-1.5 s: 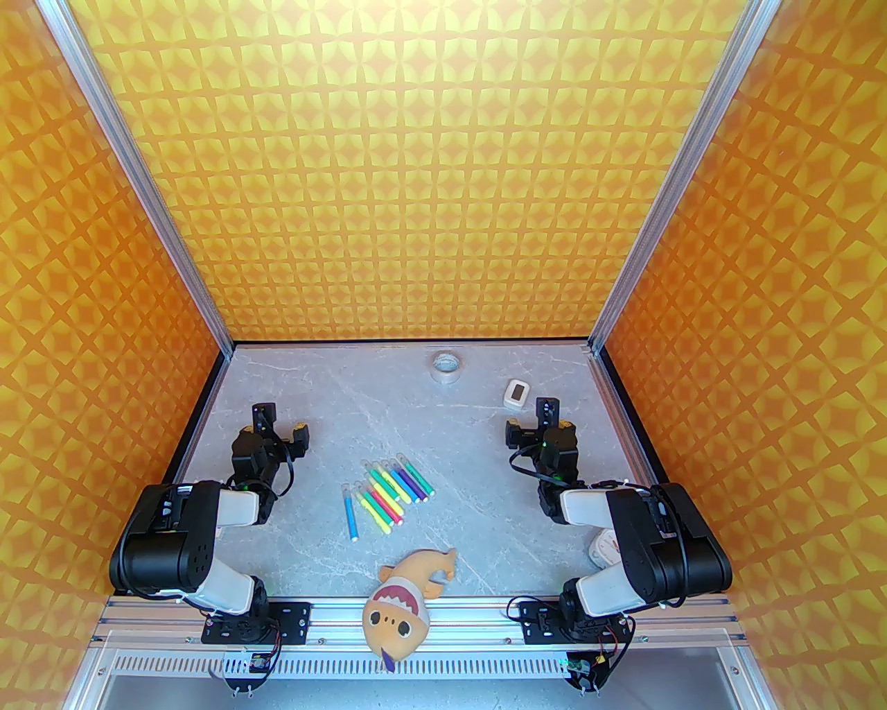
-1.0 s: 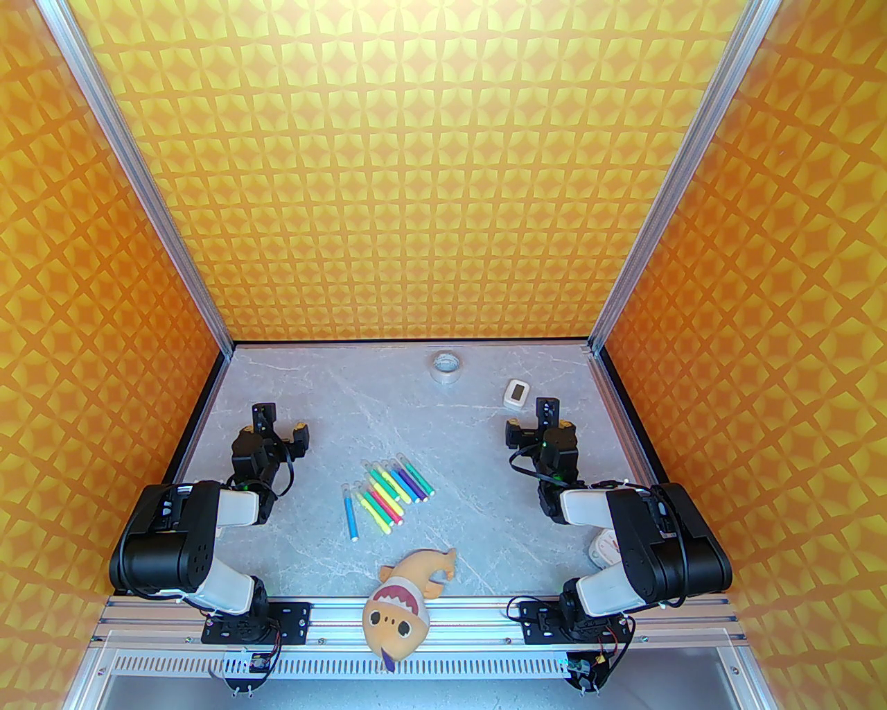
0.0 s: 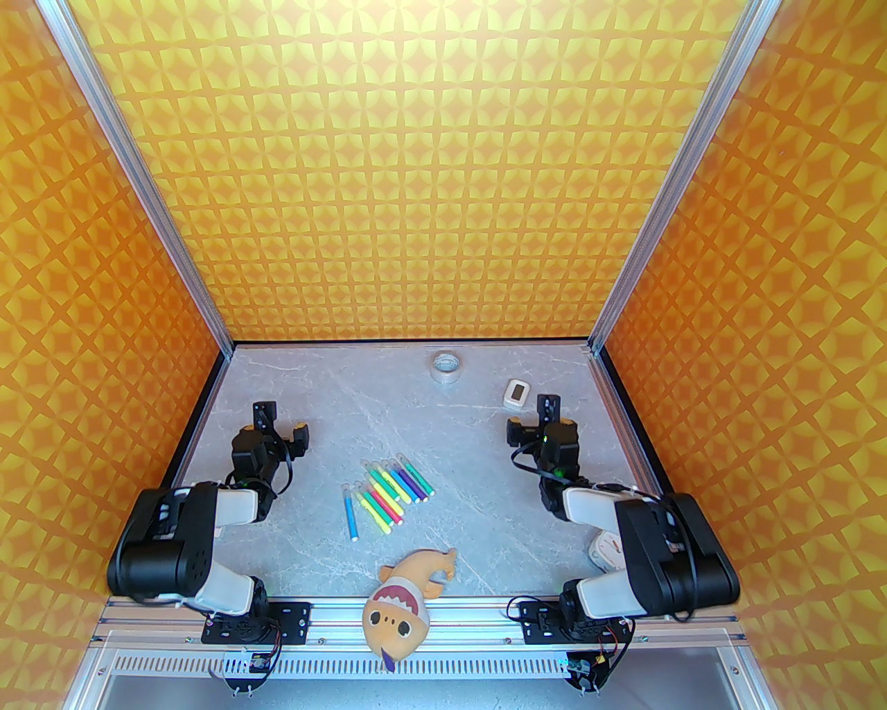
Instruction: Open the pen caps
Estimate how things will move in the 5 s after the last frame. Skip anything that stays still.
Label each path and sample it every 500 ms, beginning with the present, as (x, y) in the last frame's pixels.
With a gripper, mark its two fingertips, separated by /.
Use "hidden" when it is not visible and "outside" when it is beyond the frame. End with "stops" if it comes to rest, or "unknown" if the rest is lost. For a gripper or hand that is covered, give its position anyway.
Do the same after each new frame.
green pen: (419, 477) (419, 477) (419, 477) (419, 477) (419, 477) (419, 477) (421, 475) (420, 474) (412, 459) (402, 450) (394, 447)
clear cap of green pen: (402, 459) (402, 459) (402, 459) (402, 459) (402, 459) (402, 459) hidden hidden (396, 431) (389, 424) (382, 420)
left gripper: (249, 427)/(301, 424) (263, 430)/(314, 428) (277, 432)/(327, 431) (288, 434)/(337, 434) (287, 436)/(336, 436) (287, 437)/(335, 437) (287, 437)/(335, 437) (287, 438)/(335, 438) (295, 436)/(341, 437) (323, 431)/(359, 438) (349, 427)/(373, 437)
right gripper: (514, 419)/(565, 420) (478, 437)/(519, 432) (442, 454)/(472, 444) (413, 470)/(434, 455) (412, 478)/(430, 465) (413, 480)/(429, 470) (414, 478)/(424, 470) (416, 476)/(421, 470) (408, 458)/(414, 455) (399, 450)/(405, 448) (391, 448)/(397, 446)

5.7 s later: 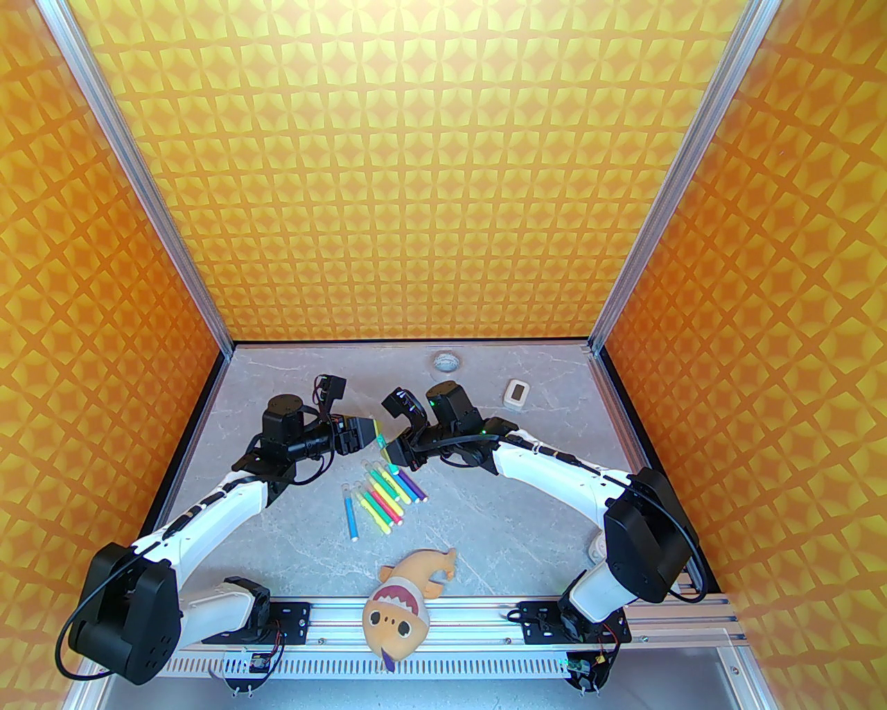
green pen: (387, 452) (387, 451) (386, 447) (386, 446) (391, 447) (400, 460) (417, 469) (444, 449) (471, 430) (479, 428) (480, 428)
clear cap of green pen: (374, 426) (374, 424) (374, 422) (374, 421) (376, 423) (368, 409) (351, 383) hidden hidden hidden hidden
left gripper: (371, 424)/(377, 428) (374, 426)/(377, 426) (374, 425)/(377, 422) (375, 424)/(378, 421) (378, 425)/(381, 423) (370, 411)/(372, 409) (342, 388)/(346, 387) (318, 397)/(323, 396) (294, 406)/(300, 406) (289, 410)/(294, 410) (289, 411)/(294, 411)
right gripper: (384, 452)/(389, 451) (384, 452)/(389, 451) (380, 453)/(386, 452) (380, 453)/(385, 451) (384, 455)/(389, 453) (396, 471)/(401, 467) (415, 479)/(421, 476) (442, 458)/(448, 455) (469, 436)/(475, 434) (476, 432)/(483, 431) (477, 433)/(484, 431)

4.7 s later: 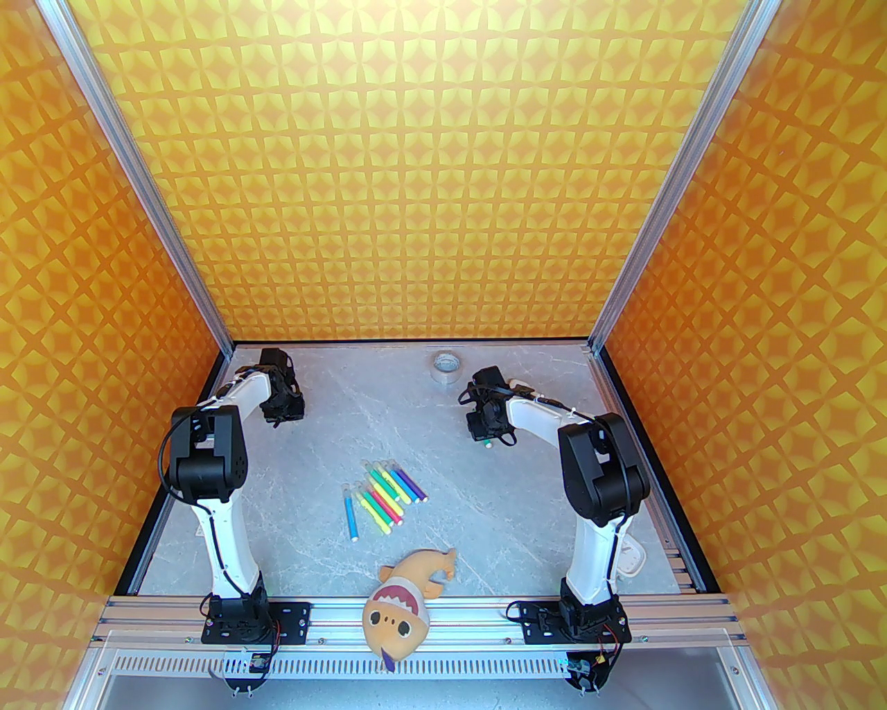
left gripper: (288, 410)/(294, 410) (289, 411)/(295, 411) (288, 412)/(297, 412) (280, 408)/(300, 410) (272, 402)/(301, 403) (279, 414)/(311, 416) (285, 426)/(321, 429) stops
right gripper: (477, 433)/(484, 431) (477, 433)/(484, 431) (476, 433)/(485, 431) (473, 432)/(490, 429) (467, 432)/(488, 428) (439, 453)/(459, 445) (412, 475)/(431, 462) (406, 483)/(423, 471) (406, 484)/(420, 474) stops

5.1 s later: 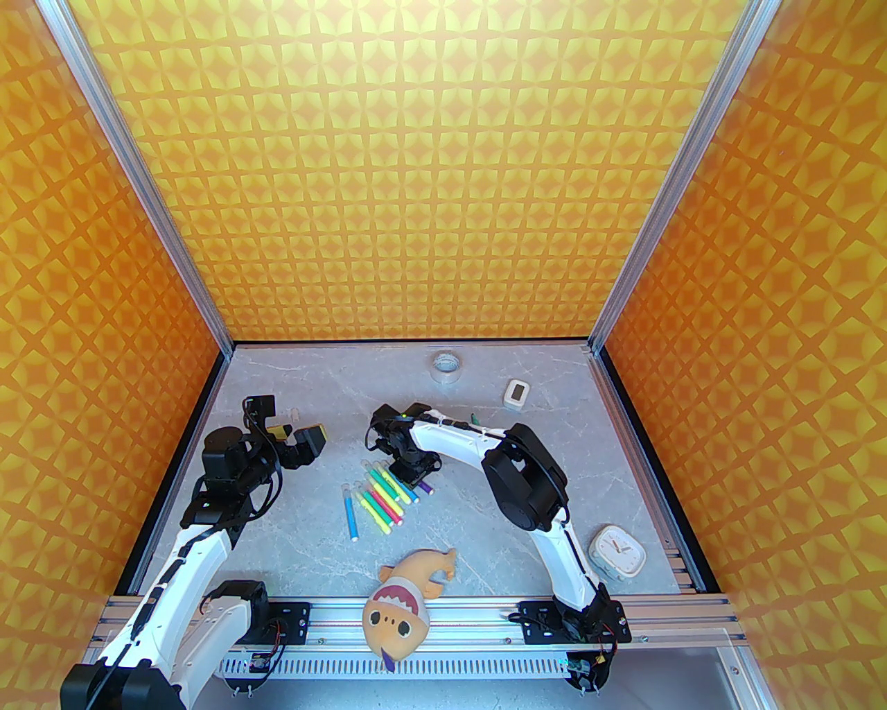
purple pen: (414, 478) (416, 476) (411, 462) (395, 453) (389, 453) (389, 452) (389, 450) (391, 448) (395, 444) (403, 452) (429, 448)
clear cap of purple pen: hidden hidden (394, 440) (380, 429) (374, 429) (374, 427) (374, 425) (376, 423) (381, 419) (376, 404) (332, 385)
left gripper: (287, 430)/(323, 433) (287, 429)/(323, 432) (301, 430)/(335, 432) (332, 429)/(358, 433) (354, 426)/(371, 431) (362, 426)/(374, 428) (371, 426)/(377, 425) (378, 424)/(380, 422) (382, 421)/(385, 418) (377, 405)/(380, 402) (332, 385)/(336, 384)
right gripper: (407, 478)/(414, 473) (410, 476)/(416, 471) (406, 463)/(411, 459) (392, 455)/(397, 452) (386, 456)/(392, 453) (385, 456)/(390, 453) (383, 455)/(389, 452) (384, 454)/(389, 451) (386, 451)/(392, 448) (395, 461)/(401, 458) (425, 459)/(431, 456)

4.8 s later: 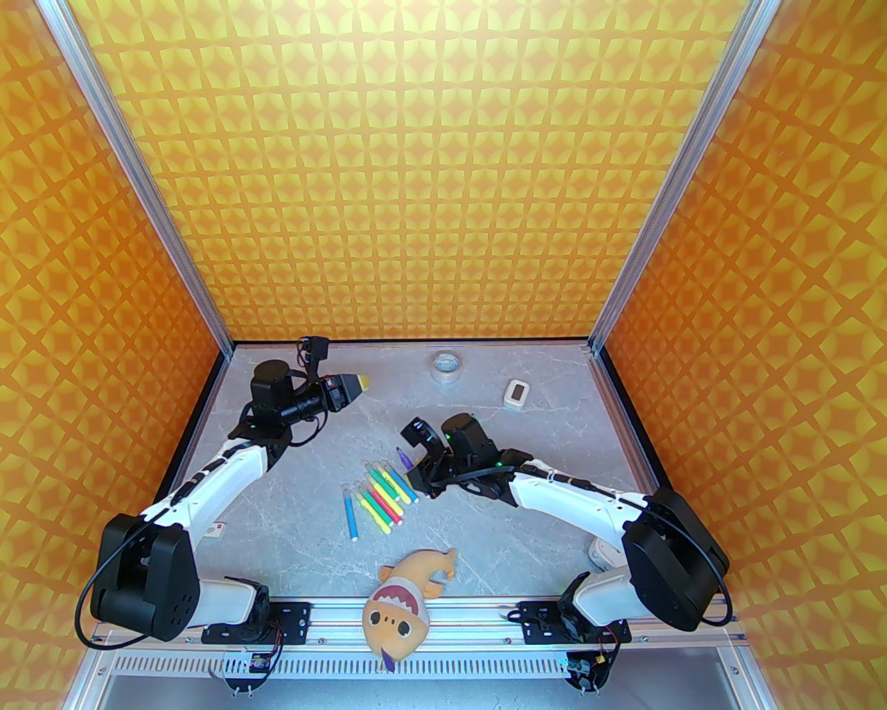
purple pen: (412, 467) (456, 420) (474, 423) (493, 425) (495, 427) (494, 429) (493, 430) (493, 431) hidden hidden hidden
clear cap of purple pen: (363, 383) (286, 388) hidden hidden hidden hidden hidden hidden hidden hidden hidden
left gripper: (364, 384)/(367, 381) (284, 387)/(290, 387) (278, 395)/(284, 395) (273, 403)/(278, 403) (274, 408)/(279, 408) (276, 412)/(281, 412) (275, 415)/(284, 415) (271, 415)/(289, 416) (277, 419)/(302, 420) (286, 424)/(317, 425) (293, 429)/(329, 429)
right gripper: (406, 480)/(412, 476) (453, 428)/(460, 427) (471, 428)/(478, 427) (488, 428)/(495, 427) (492, 430)/(498, 429) (491, 433)/(498, 430) (490, 434)/(499, 431) (488, 434)/(501, 431) (466, 443)/(482, 437) (438, 454)/(458, 445) (414, 465)/(436, 453)

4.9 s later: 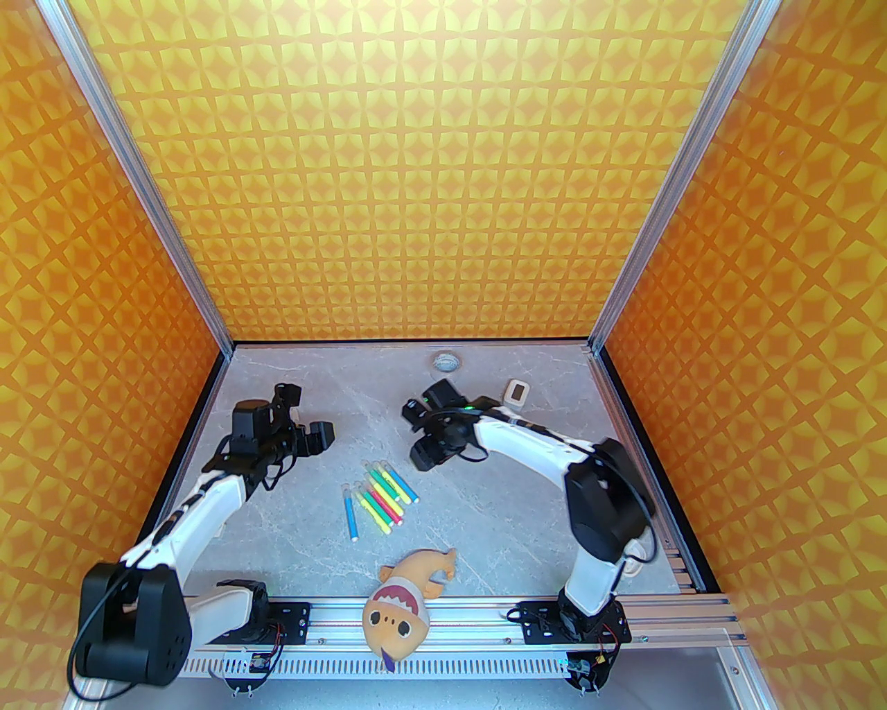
blue pen with clear cap: (401, 483) (401, 483) (401, 483) (401, 482) (401, 480) (402, 476) (404, 463) (405, 450) (405, 443) stops
left gripper: (292, 428)/(328, 428) (295, 430)/(331, 432) (298, 432)/(333, 435) (299, 433)/(334, 437) (299, 433)/(334, 437) (304, 432)/(338, 436) (328, 428)/(357, 434) (353, 424)/(376, 432) (378, 423)/(393, 431) (395, 426)/(401, 428) (398, 425)/(401, 425)
right gripper: (416, 463)/(438, 451) (409, 473)/(428, 461) (402, 482)/(419, 471) (398, 487)/(412, 477) (399, 484)/(409, 476) (400, 479)/(406, 473) (402, 467)/(408, 463) (403, 455)/(409, 452) stops

